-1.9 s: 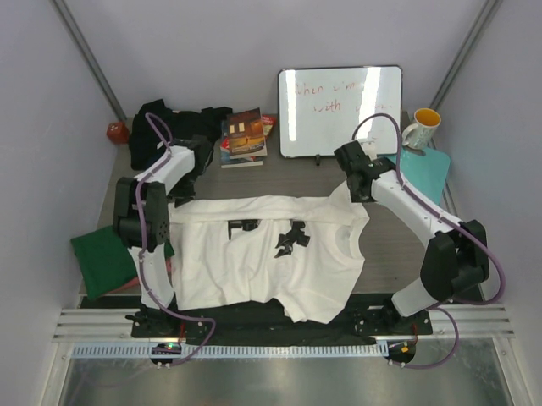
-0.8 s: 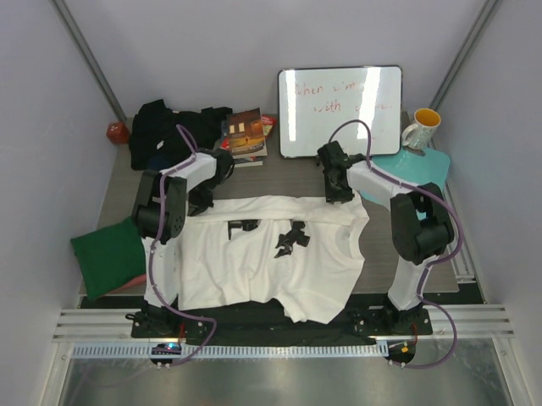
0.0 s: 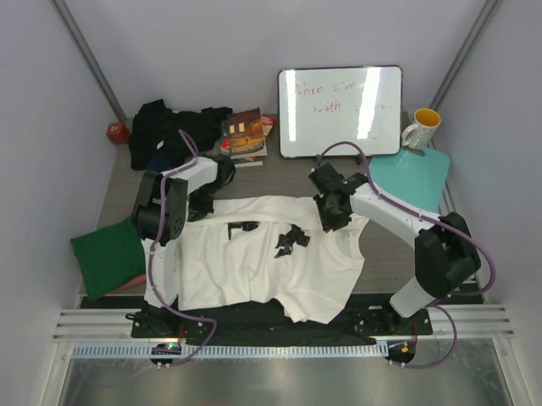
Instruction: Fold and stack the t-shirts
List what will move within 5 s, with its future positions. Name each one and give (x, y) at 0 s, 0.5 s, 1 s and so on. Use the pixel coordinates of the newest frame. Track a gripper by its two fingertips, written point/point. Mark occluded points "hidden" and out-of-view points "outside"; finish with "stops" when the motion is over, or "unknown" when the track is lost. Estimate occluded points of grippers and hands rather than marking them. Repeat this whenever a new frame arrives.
robot's left gripper: (189, 221)/(190, 221) (191, 216)/(191, 216) (194, 218)/(194, 218) (194, 217)/(195, 217) (206, 201)/(209, 201) (242, 198)/(244, 198) (261, 199)/(263, 200) (264, 204)/(264, 204) (262, 203)/(262, 203) (259, 200)/(259, 200) (257, 187)/(257, 187)
robot's right gripper: (327, 230)/(333, 229) (319, 199)/(324, 198) (321, 224)/(324, 223) (329, 224)/(332, 223) (339, 188)/(341, 188) (342, 200)/(344, 200) (343, 202)/(345, 202) (348, 204)/(348, 204) (357, 211)/(357, 211) (359, 209)/(359, 209) (355, 194)/(355, 194)

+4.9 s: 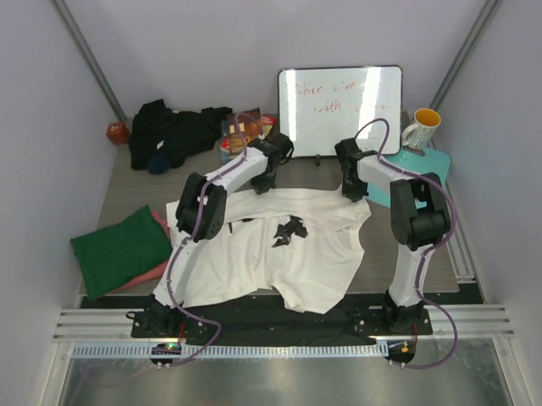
white t-shirt with black print: (268, 246) (270, 234) (271, 231) (272, 230) stops
robot's left gripper: (258, 193)/(258, 193) (259, 182)/(259, 182) (255, 177)/(266, 179) (227, 174)/(240, 175) (193, 211)/(213, 208) (192, 231)/(210, 227) (192, 232)/(210, 228) (192, 234)/(209, 230) (192, 235)/(209, 232) (195, 252)/(212, 249) (196, 262)/(211, 258)
robot's right gripper: (357, 200)/(357, 200) (356, 186)/(356, 186) (362, 185)/(362, 185) (371, 150)/(376, 152) (330, 223)/(338, 223) (308, 266)/(319, 264) (294, 282)/(307, 278) (305, 285)/(305, 285) (309, 267)/(309, 267) (309, 261)/(309, 261) (302, 240)/(306, 237)

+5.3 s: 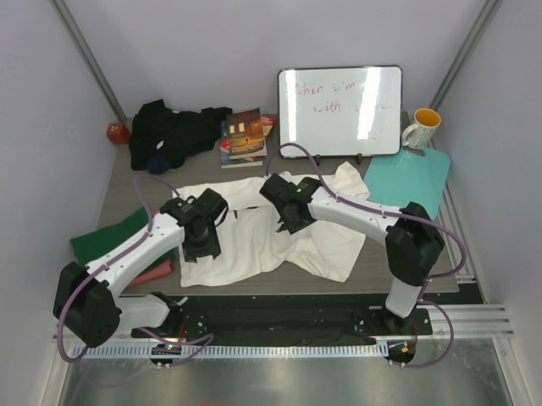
robot's left gripper: (198, 260)/(213, 256) (199, 260)/(214, 257) (201, 258)/(215, 255) (201, 259)/(215, 256) (195, 260)/(211, 256) (186, 284)/(203, 277) (182, 283)/(199, 275) (190, 283)/(195, 280) (192, 269)/(196, 267) (183, 257)/(186, 256) (171, 250)/(174, 248)
robot's right gripper: (298, 228)/(308, 222) (324, 255)/(336, 252) (319, 268)/(330, 266) (319, 272)/(323, 272) (318, 259)/(318, 259) (320, 257)/(320, 257) (321, 257)/(321, 257) (321, 258)/(321, 258) (326, 254)/(327, 254) (327, 233)/(328, 233) (348, 234)/(349, 234)

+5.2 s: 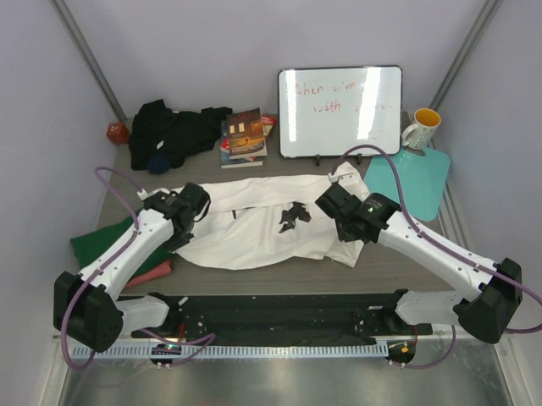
white t-shirt with black print: (272, 219) (272, 218) (272, 217) (272, 217) (272, 214) (273, 210) stops
robot's left gripper: (170, 248)/(172, 247) (183, 250)/(186, 249) (183, 250)/(183, 250) (181, 241)/(181, 241) (184, 228)/(184, 228) (181, 219)/(182, 219) (173, 222)/(173, 222) (170, 223)/(171, 223) (174, 218)/(175, 218) (175, 217)/(176, 217) (178, 214)/(178, 214)
robot's right gripper: (351, 232)/(351, 232) (354, 217)/(354, 217) (361, 203)/(362, 203) (349, 218)/(350, 218) (349, 208)/(350, 208) (353, 180)/(354, 180) (343, 185)/(343, 185) (354, 199)/(355, 199) (350, 194)/(351, 194) (351, 180)/(352, 180) (345, 184)/(345, 184)

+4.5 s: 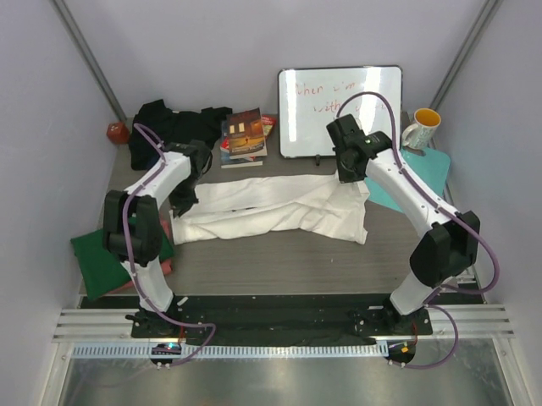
robot's left gripper: (175, 216)/(176, 216) (178, 215)/(178, 215) (180, 211)/(180, 211) (176, 212)/(184, 212) (168, 206)/(181, 206) (201, 201)/(201, 201) (226, 221)/(226, 221) (224, 229)/(224, 229) (216, 231)/(216, 231) (216, 230)/(219, 230) (213, 215)/(223, 215)
robot's right gripper: (351, 180)/(352, 180) (345, 184)/(345, 184) (344, 184)/(345, 184) (343, 187)/(346, 187) (346, 174)/(353, 173) (354, 192)/(354, 192) (347, 218)/(347, 218) (347, 229)/(347, 229) (353, 228)/(353, 228) (358, 229)/(358, 229) (357, 205)/(358, 205)

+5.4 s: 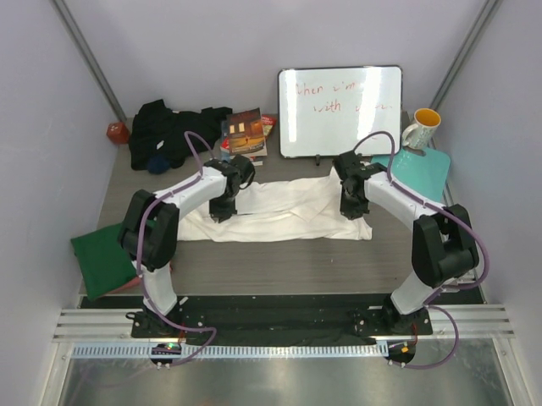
robot's left gripper: (216, 220)/(218, 220) (215, 226)/(215, 226) (213, 217)/(213, 217) (211, 210)/(211, 210) (209, 200)/(210, 200) (205, 210)/(205, 210) (214, 223)/(214, 223) (217, 235)/(217, 235) (218, 236)/(218, 236) (216, 233)/(218, 233) (211, 221)/(213, 222)
robot's right gripper: (351, 218)/(352, 218) (347, 221)/(347, 221) (348, 228)/(348, 228) (348, 228)/(348, 228) (348, 228)/(348, 228) (346, 218)/(346, 218) (332, 210)/(332, 210) (324, 199)/(324, 199) (316, 185)/(316, 185) (318, 175)/(322, 175) (325, 219)/(327, 219)

